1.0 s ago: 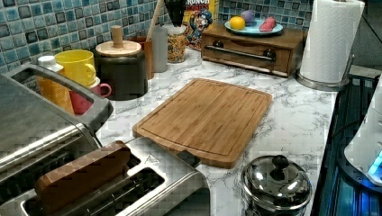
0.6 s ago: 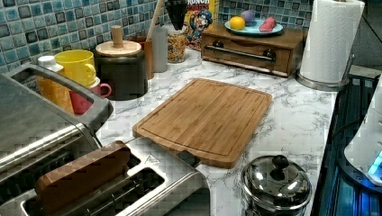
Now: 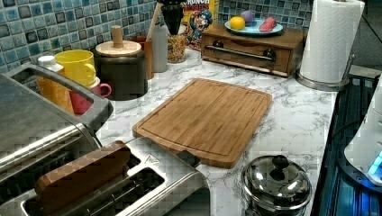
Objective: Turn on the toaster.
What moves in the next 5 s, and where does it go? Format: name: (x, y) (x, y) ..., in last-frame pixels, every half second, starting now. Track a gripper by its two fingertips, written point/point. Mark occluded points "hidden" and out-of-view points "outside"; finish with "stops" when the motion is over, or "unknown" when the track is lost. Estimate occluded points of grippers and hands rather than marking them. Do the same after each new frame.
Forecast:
brown bread slice: (85, 180) (85, 180) (85, 180) (85, 180) (85, 180) (85, 180) (85, 180) (85, 180) (85, 180) (86, 185) (89, 198)
black robot gripper: (172, 34)/(176, 34) (157, 56)/(162, 56) (165, 86)/(170, 86) (177, 111)/(183, 111) (180, 122)/(186, 121) (190, 133)/(196, 132) (199, 145)/(205, 144) (205, 155)/(211, 153) (195, 158)/(201, 156) (189, 166)/(195, 164) (186, 179)/(191, 178)

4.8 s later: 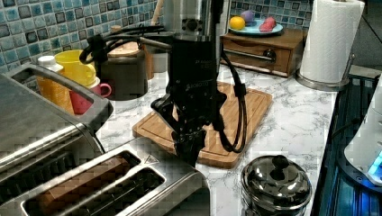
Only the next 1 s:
brown bread slice: (88, 195) (90, 201) (90, 202)
black robot gripper: (187, 175)/(192, 174) (185, 184)/(190, 182) (184, 187)/(190, 185)

